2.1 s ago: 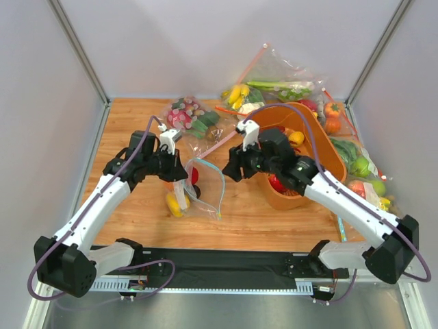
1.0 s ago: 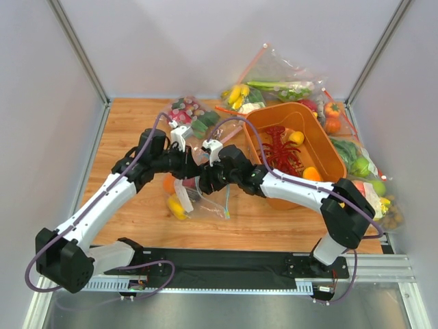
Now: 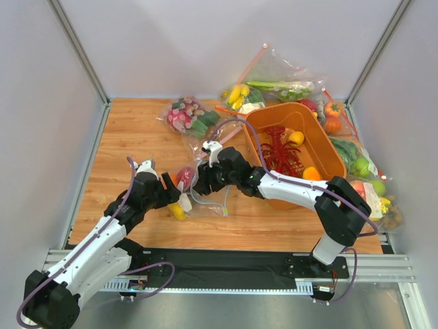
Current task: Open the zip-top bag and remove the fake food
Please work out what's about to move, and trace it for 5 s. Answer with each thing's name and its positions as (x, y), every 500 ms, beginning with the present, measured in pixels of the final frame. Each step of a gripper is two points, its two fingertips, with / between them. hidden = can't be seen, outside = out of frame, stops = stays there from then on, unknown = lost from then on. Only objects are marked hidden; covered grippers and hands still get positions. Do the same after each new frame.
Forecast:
dark purple plum: (195, 195) (195, 195) (195, 195) (195, 195) (194, 194) hidden hidden hidden hidden hidden (287, 169)
dark red apple: (186, 178) (187, 177) (187, 177) (186, 176) (187, 176) (190, 177) (192, 180) (192, 184) (194, 186) (195, 188) (196, 189)
robot's left gripper: (164, 197)/(179, 192) (167, 200)/(182, 195) (163, 207)/(179, 198) (167, 206)/(181, 197) (174, 198)/(178, 195) (177, 197)/(179, 196) (177, 198)/(177, 198) (175, 200)/(175, 200) stops
robot's right gripper: (195, 188)/(204, 182) (195, 192)/(205, 186) (195, 192)/(205, 186) (192, 195)/(202, 189) (191, 195)/(204, 187) (194, 195)/(205, 188) (197, 193)/(208, 187) (198, 188)/(209, 181) (238, 144)/(252, 141) (287, 139)/(300, 142) (285, 142)/(307, 146)

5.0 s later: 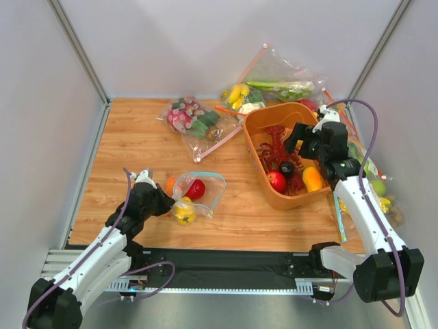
dark red apple: (196, 189) (196, 189) (196, 189) (196, 190) (198, 188) (194, 187) (194, 187) (199, 187) (201, 181) (224, 155) (287, 138)
robot's right gripper: (285, 142)/(308, 146) (239, 155)/(259, 150) (200, 184)/(217, 174) (193, 193)/(209, 184) (189, 188)/(206, 179) (187, 190)/(203, 180) (190, 191)/(202, 183) (192, 190)/(206, 181) (193, 184)/(206, 176) (217, 155)/(231, 150) (282, 138)/(297, 141)

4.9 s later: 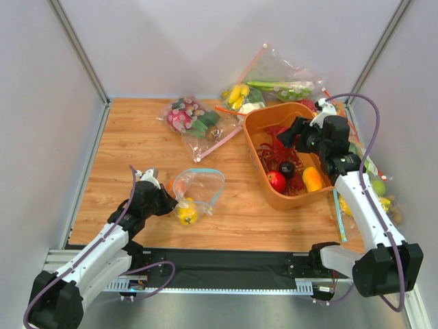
clear zip-top bag with blue seal: (195, 194) (195, 194) (195, 194) (195, 194) (194, 196) (194, 197) (193, 199) (193, 201) (191, 204) (188, 210) (188, 211)
dark red apple: (286, 138) (293, 141) hidden hidden (268, 155) stops
yellow bell pepper: (187, 212) (187, 212) (187, 212) (187, 212) (186, 213) (186, 214) (184, 216) (183, 219) (180, 221) stops
round orange fruit: (177, 187) (177, 187) (177, 187) (177, 187) (177, 188) (177, 188) (177, 190) (179, 190) (180, 192) hidden (182, 197)
robot's right gripper: (279, 136)/(294, 138) (284, 142)/(300, 144) (283, 144)/(305, 147) (232, 163)/(251, 154) (198, 195)/(207, 186) (196, 197)/(205, 190) (194, 207)/(203, 200) (189, 214)/(198, 207) (181, 223)/(191, 213) (179, 231)/(190, 217) (178, 231)/(188, 215)

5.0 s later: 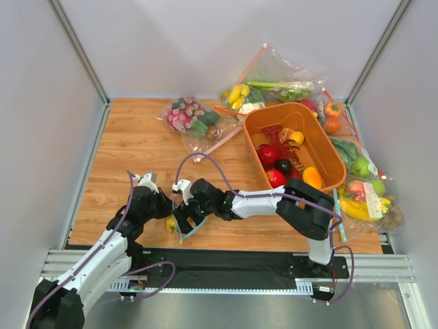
clear zip-top bag with blue seal: (188, 211) (188, 206) (192, 204) (192, 204) (197, 204) (198, 204) (196, 207) (195, 209) (192, 211) (191, 211) (198, 209)
yellow bell pepper: (177, 222) (177, 220) (182, 219) (183, 219) (186, 220) (187, 221) (185, 223) (184, 222) (185, 221) (184, 220) (198, 216)
round orange fruit: (181, 197) (183, 197) hidden hidden (192, 191) (193, 192) (193, 193) hidden hidden hidden (203, 196)
robot's right gripper: (178, 231)/(188, 215) (185, 220)/(187, 216) (187, 211)/(190, 207) (189, 212)/(191, 208) (195, 208)/(206, 197) (194, 207)/(206, 196) (191, 221)/(202, 208) (183, 229)/(193, 214) (178, 228)/(192, 212) (175, 225)/(189, 211) (192, 221)/(206, 210)

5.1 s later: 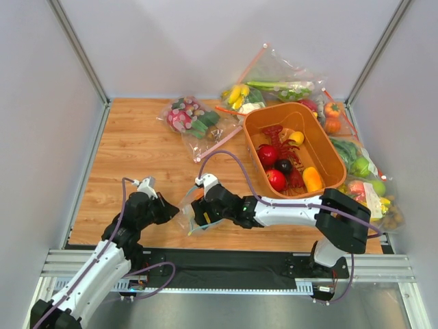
clear zip-top bag with blue seal: (201, 208) (203, 205) (205, 204) (210, 204) (211, 206) (210, 209) (210, 211) (209, 213) stops
yellow bell pepper: (203, 215) (208, 204) (216, 198) (212, 195) (211, 186) (234, 175) (267, 170) (301, 164) (308, 162) stops
robot's left gripper: (178, 209)/(178, 209) (177, 209)/(177, 209) (177, 205)/(177, 205) (177, 204)/(177, 204) (176, 197)/(176, 197) (175, 198)/(175, 198) (174, 199)/(174, 199) (174, 199)/(174, 199) (175, 199)/(175, 199) (175, 199)/(175, 199) (178, 205)/(178, 205)
robot's right gripper: (197, 219)/(212, 208) (204, 209)/(220, 198) (217, 199)/(234, 189) (215, 198)/(230, 186) (207, 192)/(220, 180) (265, 137)/(284, 133) (291, 150)/(311, 153) (291, 151)/(315, 154) (248, 176)/(258, 169) (220, 226)/(225, 217) (214, 220)/(220, 214)

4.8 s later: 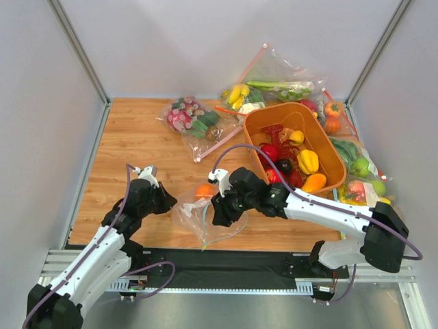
clear zip-top bag with blue seal: (209, 215) (211, 214) (209, 213) (209, 213) (208, 212) (207, 211) (206, 211) (202, 208) (200, 206) stops
round orange fruit: (205, 193) (203, 196) (203, 198) (203, 199) (204, 203) (209, 209) (214, 207) (216, 200) (224, 190) (255, 165) hidden
robot's left gripper: (176, 200)/(176, 200) (179, 210)/(179, 210) (177, 191)/(191, 189) (189, 187)/(201, 185) (199, 191)/(201, 191) (199, 197)/(199, 197) (199, 198)/(199, 198) (192, 196)/(192, 196) (187, 196)/(187, 196) (182, 195)/(182, 195) (179, 194)/(179, 194)
robot's right gripper: (213, 223)/(218, 216) (212, 216)/(219, 211) (207, 217)/(214, 211) (207, 217)/(214, 212) (209, 211)/(219, 205) (204, 209)/(218, 199) (200, 212)/(213, 203) (206, 207)/(218, 198) (217, 207)/(229, 196) (246, 166)/(261, 160) (286, 149)/(302, 150)

